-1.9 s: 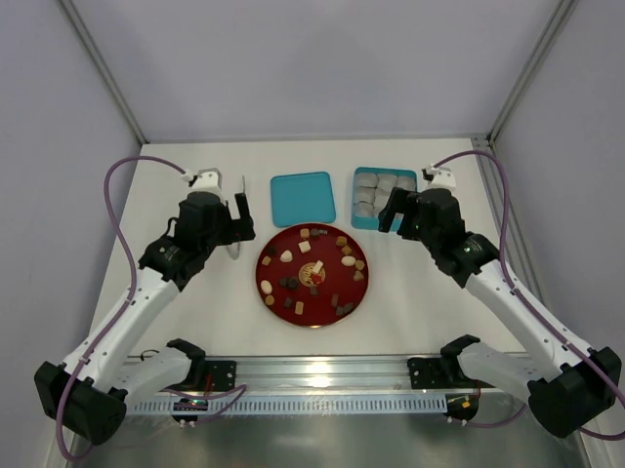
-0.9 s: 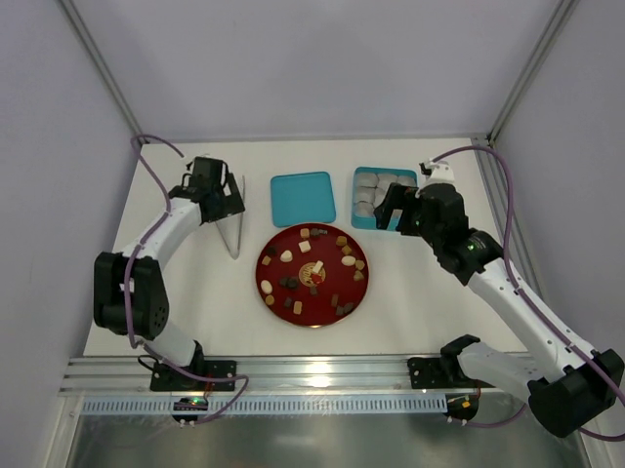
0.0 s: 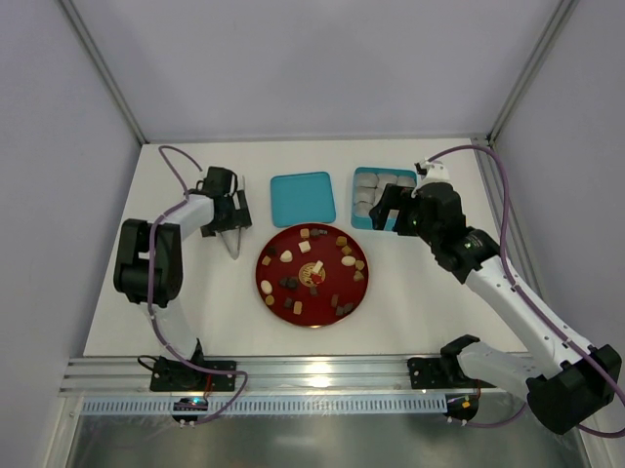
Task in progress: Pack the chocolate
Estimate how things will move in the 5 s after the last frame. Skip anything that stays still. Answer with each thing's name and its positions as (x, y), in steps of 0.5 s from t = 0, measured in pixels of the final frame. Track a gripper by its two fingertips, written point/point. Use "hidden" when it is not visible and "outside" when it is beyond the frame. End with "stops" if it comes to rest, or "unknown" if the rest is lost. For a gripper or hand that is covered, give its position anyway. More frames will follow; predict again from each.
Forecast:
metal tongs: (230, 218) (230, 218) (230, 218) (230, 217) (227, 202) (222, 194) (219, 195) (228, 199) (245, 208) (271, 240) (292, 266)
robot's left gripper: (218, 234)/(245, 227) (218, 235)/(243, 229) (220, 233)/(242, 227) (226, 230)/(239, 227) (223, 216)/(237, 211) (218, 210)/(232, 206) (216, 207)/(230, 203) (216, 208)/(231, 205) (239, 219)/(253, 219) (266, 251)/(278, 253) (280, 273)/(292, 277)

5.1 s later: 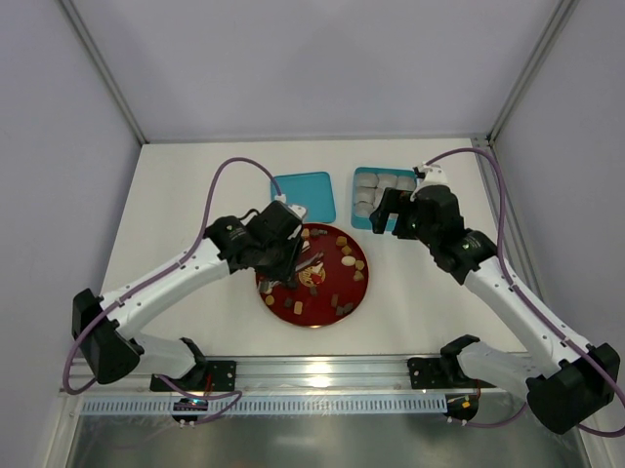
metal tongs: (292, 266) (296, 270) (296, 274) (300, 264) (324, 224) (347, 186) (353, 188) (355, 192) (355, 192) (355, 191) (349, 177)
white rectangular chocolate: (317, 267) (317, 267) (316, 266) (319, 253) hidden hidden hidden hidden hidden hidden (367, 184)
robot's left gripper: (281, 273)/(293, 277) (287, 276)/(298, 280) (289, 281)/(297, 284) (295, 269)/(301, 271) (330, 218)/(336, 220) (342, 193)/(348, 195) (348, 194)/(354, 196) (348, 197)/(354, 199) (346, 195)/(354, 198) (346, 194)/(355, 198) (342, 183)/(351, 186)
robot's right gripper: (373, 216)/(405, 219) (373, 216)/(406, 218) (373, 216)/(406, 219) (374, 216)/(407, 219) (378, 217)/(412, 219) (387, 213)/(422, 216) stops

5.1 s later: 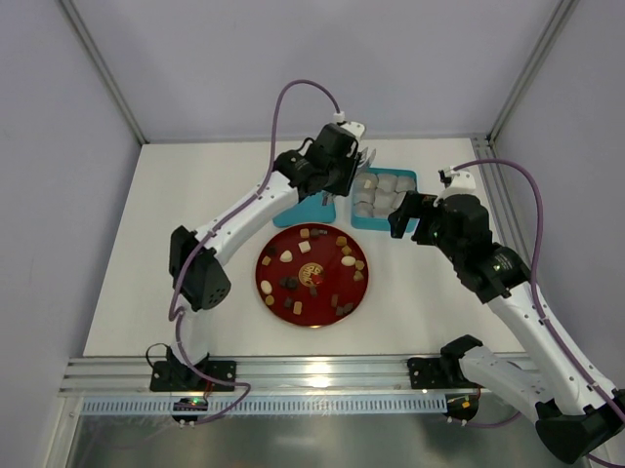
metal tongs: (348, 175) (310, 210) (284, 254) (285, 258) (287, 260) (289, 260) (290, 260) (290, 260) (290, 260) (291, 258) (295, 247)
white square chocolate: (305, 247) (305, 247) (305, 247) (305, 247) (305, 247) (305, 247) (305, 247) (305, 247) (305, 247) (306, 245) (310, 233)
robot's left gripper: (341, 183)/(350, 186) (303, 218)/(313, 221) (275, 262)/(285, 265) (275, 264)/(287, 268) (276, 266)/(289, 270) (280, 265)/(292, 268) (282, 264)/(292, 267) (282, 265)/(292, 268) (281, 265)/(293, 269) (284, 263)/(293, 266) (288, 252)/(297, 255)

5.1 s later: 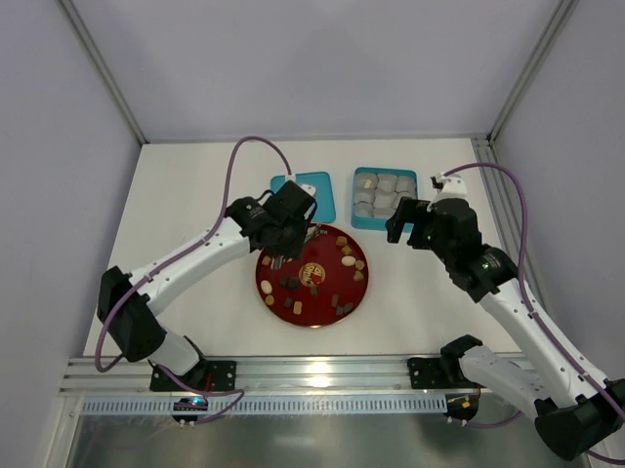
metal tongs: (295, 246) (327, 223) (359, 201) (369, 194) (370, 195) (370, 194) (364, 192) (354, 189) (325, 221) (293, 257) (286, 282)
white square chocolate: (311, 232) (343, 209) (375, 185) (385, 179) (386, 179) hidden hidden (388, 186) stops
robot's left gripper: (289, 250)/(298, 253) (331, 203)/(340, 206) (361, 196)/(369, 199) (366, 196)/(373, 198) (365, 199)/(373, 202) (364, 197)/(374, 201) (364, 195)/(374, 199) (351, 188)/(361, 191) (314, 231)/(324, 235) (278, 266)/(289, 271) (276, 292)/(287, 298)

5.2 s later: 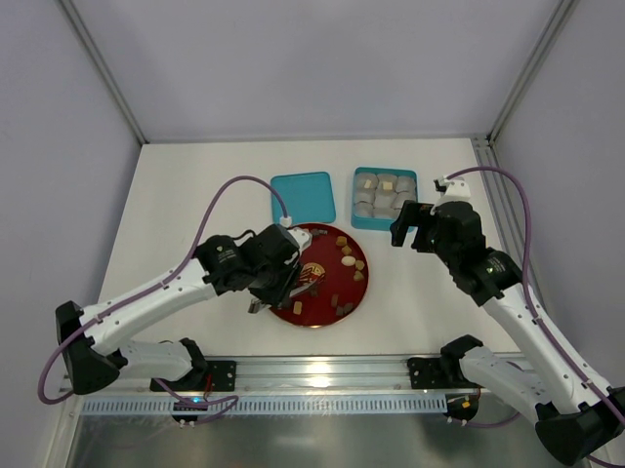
metal tongs: (287, 289) (287, 296) (287, 299) (287, 300) (291, 291) (311, 264) (359, 211) (384, 194) stops
dark brown chocolate: (313, 292) (313, 292) (313, 292) (313, 289) (318, 281) (338, 250) (381, 194) hidden hidden hidden hidden
robot's left gripper: (276, 295)/(287, 301) (276, 300)/(287, 307) (277, 303)/(287, 310) (279, 304)/(286, 309) (284, 297)/(290, 301) (304, 270)/(311, 274) (354, 215)/(360, 219) (379, 203)/(384, 206) stops
robot's right gripper: (393, 226)/(428, 228) (393, 227)/(428, 229) (394, 227)/(428, 230) (394, 227)/(429, 230) (394, 227)/(429, 230) (394, 227)/(429, 230) (396, 225)/(431, 228) (417, 215)/(455, 220) (421, 219)/(459, 225) stops

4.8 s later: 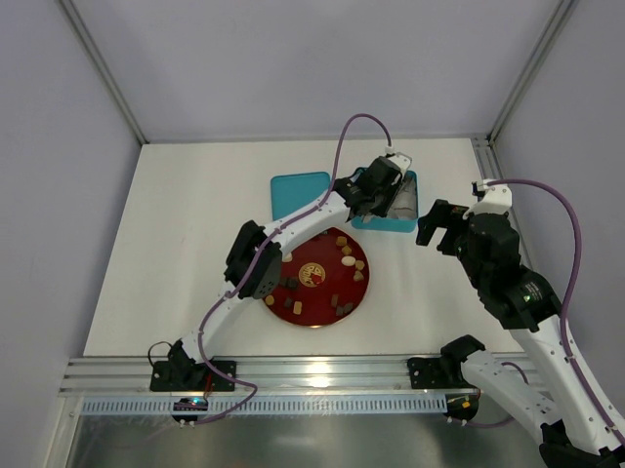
metal tongs: (387, 198) (386, 197) (383, 193) (362, 204) (322, 241) (282, 277) (289, 283) stops
robot's left gripper: (380, 202)/(387, 206) (379, 201)/(386, 205) (378, 198)/(386, 202) (354, 204)/(362, 207) (302, 244)/(311, 248) (274, 282)/(284, 287) (278, 288)/(288, 294) (280, 288)/(290, 294) (283, 287)/(293, 294) (281, 289)/(291, 295) (278, 292)/(288, 299)
robot's right gripper: (421, 219)/(459, 224) (421, 219)/(459, 225) (420, 219)/(459, 224) (417, 221)/(454, 226) (408, 224)/(445, 228) (404, 229)/(440, 233) stops

